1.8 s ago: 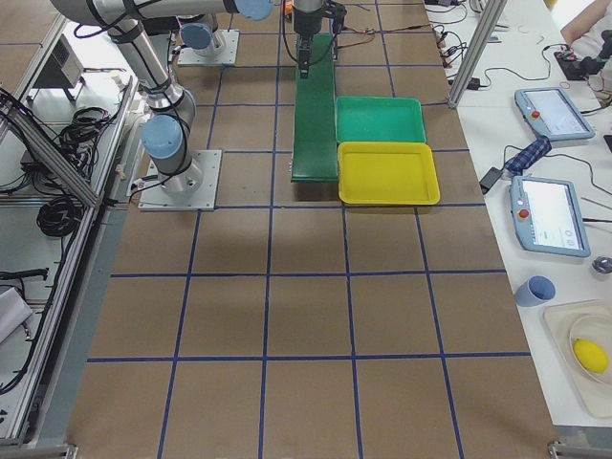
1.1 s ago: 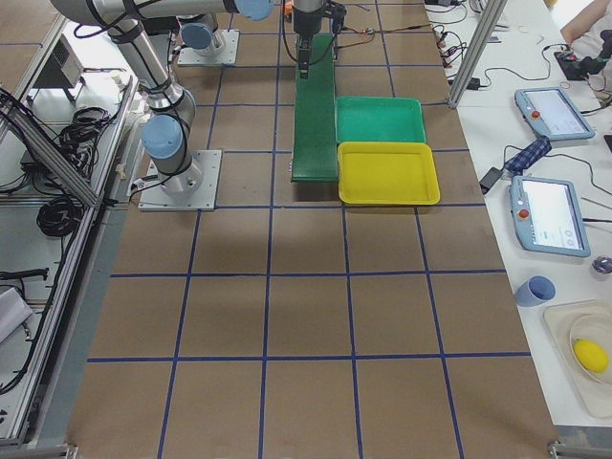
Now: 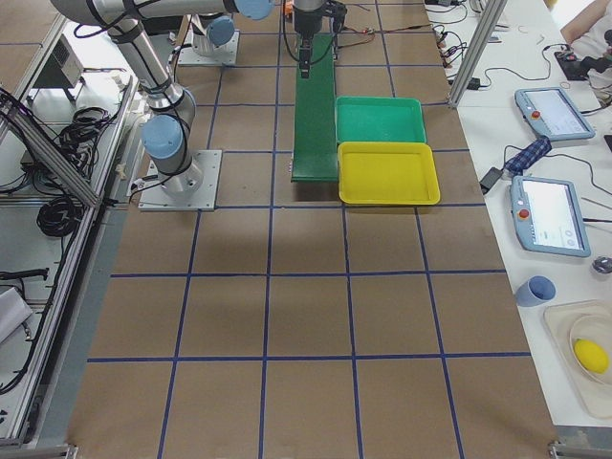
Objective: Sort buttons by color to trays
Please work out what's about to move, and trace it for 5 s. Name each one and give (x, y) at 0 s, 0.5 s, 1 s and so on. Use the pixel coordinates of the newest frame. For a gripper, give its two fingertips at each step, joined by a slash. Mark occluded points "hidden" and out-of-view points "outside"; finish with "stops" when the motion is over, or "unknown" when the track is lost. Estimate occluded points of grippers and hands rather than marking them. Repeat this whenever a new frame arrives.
robot's left gripper: outside outside/(298, 6) (287, 4)/(296, 12) (287, 6)/(295, 14) (288, 8)/(293, 13) (292, 4)/(297, 8) (302, 9)/(310, 14) (311, 36)/(321, 40) (308, 50)/(319, 53) (309, 38)/(324, 43) (311, 13)/(325, 20)

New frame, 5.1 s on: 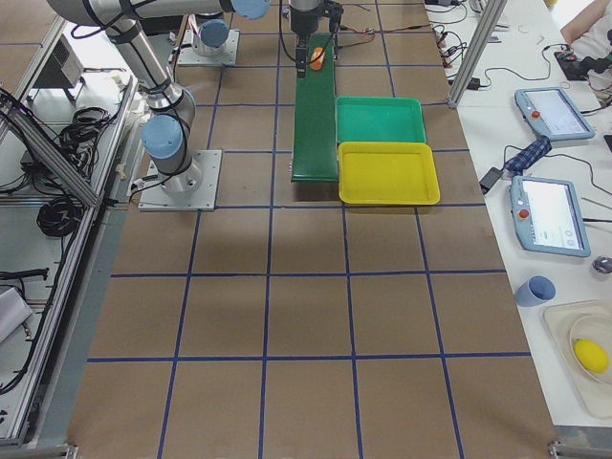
orange cylinder: (317, 58) (316, 61) (316, 64) (316, 66) (316, 69) (316, 72) (316, 75) (316, 78) (316, 81) (316, 83) (316, 86)
yellow push button with black body: hidden hidden hidden hidden hidden hidden hidden hidden (317, 45) (314, 54) (313, 60)
robot's left gripper: (311, 10)/(324, 17) (315, 4)/(320, 13) (313, 3)/(315, 14) (310, 9)/(312, 15) (314, 8)/(315, 12) (324, 4)/(324, 10) (327, 10)/(323, 15) (329, 24)/(322, 28) (325, 41)/(317, 43) (323, 51)/(311, 52) (331, 38)/(311, 43)

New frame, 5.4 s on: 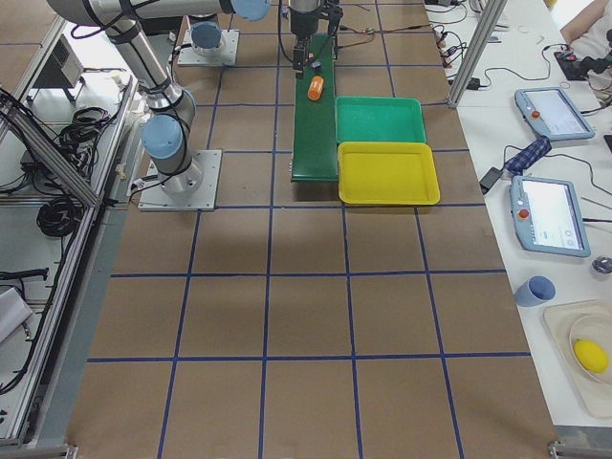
orange cylinder: (316, 88) (316, 91) (316, 94) (316, 97) (316, 100) (316, 103) (316, 106) (316, 108) (316, 111) (316, 114) (316, 117)
yellow push button with black body: (313, 62) (313, 65) (313, 68) (313, 70) (313, 73) (313, 76) (313, 78) (313, 81) (313, 84) (313, 86) (313, 89)
robot's left gripper: (334, 20)/(318, 27) (320, 5)/(311, 12) (316, 1)/(310, 9) (316, 2)/(310, 11) (312, 9)/(308, 14) (317, 3)/(313, 7) (332, 8)/(325, 10) (330, 39)/(320, 39) (320, 56)/(309, 55) (324, 52)/(304, 53) (328, 14)/(310, 20)
robot's right gripper: (306, 60)/(300, 78) (306, 60)/(299, 79) (306, 60)/(299, 78) (303, 56)/(303, 76) (302, 56)/(304, 76) (304, 60)/(305, 79) (305, 64)/(306, 83) (310, 71)/(310, 91) (313, 74)/(309, 93) (316, 74)/(305, 91) (316, 78)/(299, 92)

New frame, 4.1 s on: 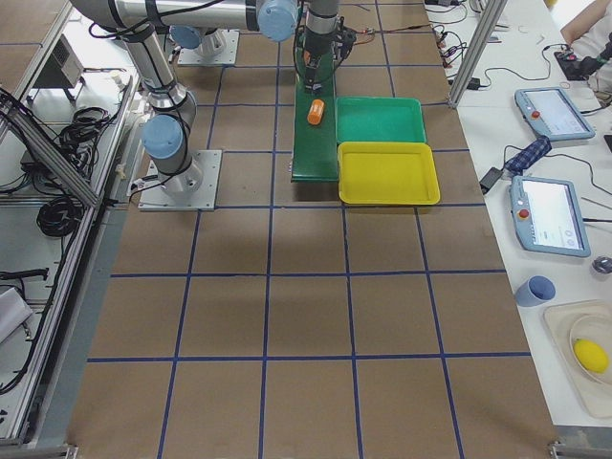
orange cylinder: (316, 112) (316, 115) (316, 118) (316, 121) (316, 124) (316, 127) (316, 130) (316, 133) (316, 136) (316, 139) (316, 142)
yellow push button with black body: (313, 84) (313, 87) (313, 89) (313, 92) (313, 95) (313, 98) (313, 101) (313, 103) (313, 106) stops
orange cylinder: (310, 57) (311, 63) (313, 69) (314, 73) (314, 75) (315, 77) hidden hidden hidden hidden hidden
robot's left gripper: (318, 57)/(306, 57) (326, 45)/(306, 47) (327, 7)/(310, 13) outside/(306, 6) (316, 10)/(309, 17) (316, 16)/(310, 23) (314, 18)/(311, 21) (330, 18)/(324, 20) (335, 35)/(327, 36) (317, 57)/(307, 56) (326, 49)/(306, 51)
robot's right gripper: (314, 74)/(308, 92) (316, 75)/(304, 91) (316, 79)/(299, 92) (319, 80)/(299, 92) (323, 87)/(301, 97) (322, 88)/(300, 98) (324, 89)/(302, 98) (328, 95)/(306, 102) (326, 103)/(305, 111) (326, 108)/(306, 116) (326, 111)/(306, 119)

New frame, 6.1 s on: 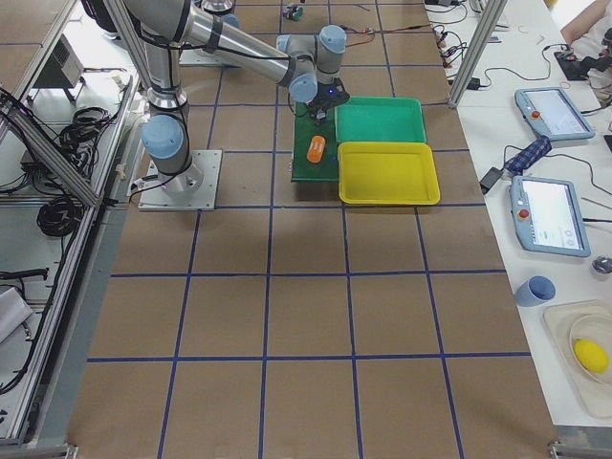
orange cylinder: (316, 149) (316, 153) (316, 156) (316, 159) (316, 163) (316, 166) (312, 184) (307, 210) (303, 214) (299, 215) (298, 215)
yellow push button with black body: (318, 113) (341, 115) (357, 135) (372, 158) (380, 176) (376, 184) stops
orange cylinder: hidden (316, 99) (315, 100) (315, 101) (315, 103) (315, 106) (314, 110) (314, 113) (314, 116) (314, 119) (314, 123)
yellow push button with black body: hidden hidden hidden hidden (307, 81) (307, 84) hidden hidden hidden (307, 96) (307, 98)
robot's left gripper: outside/(305, 5) (308, 1)/(301, 8) (301, 8)/(295, 14) (299, 12)/(296, 16) (300, 13)/(297, 16) (300, 12)/(299, 13) (301, 9)/(294, 14) (299, 11)/(293, 17) stops
robot's right gripper: (324, 116)/(315, 119) (348, 116)/(339, 120) (377, 148)/(367, 153) (390, 173)/(380, 177) (387, 177)/(378, 182) (385, 176)/(375, 185) (387, 160)/(370, 175) (370, 124)/(348, 138) (355, 94)/(328, 104) (350, 94)/(324, 102) (343, 96)/(315, 102)

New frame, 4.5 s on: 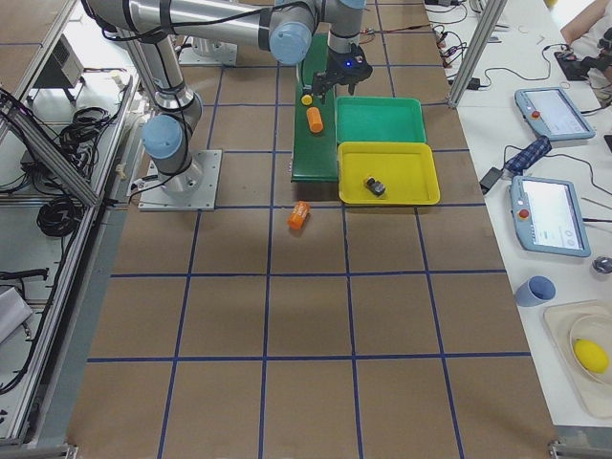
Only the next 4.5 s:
orange cylinder: (314, 120) (314, 123) (314, 126) (314, 130) (314, 133) (314, 136) (314, 140) (314, 143) (314, 147) (314, 150)
yellow push button with black body: (307, 96) (307, 98) (307, 101) (307, 104) (307, 107) (307, 111) (307, 114) (307, 117) (306, 121) (306, 123)
robot's left gripper: (295, 12)/(297, 18) (295, 13)/(297, 18) (304, 6)/(305, 10) (315, 10)/(317, 16) (321, 35)/(320, 43) (318, 50)/(316, 58) (318, 32)/(317, 43) (314, 5)/(321, 14) outside/(307, 8) (294, 10)/(299, 18)
robot's right gripper: (350, 94)/(323, 102) (342, 96)/(314, 101) (330, 94)/(302, 97) (325, 95)/(298, 97) (325, 101)/(300, 103) (324, 106)/(299, 105) (322, 110)/(298, 109) (322, 115)/(299, 113) (322, 117)/(299, 115) (318, 122)/(295, 120)

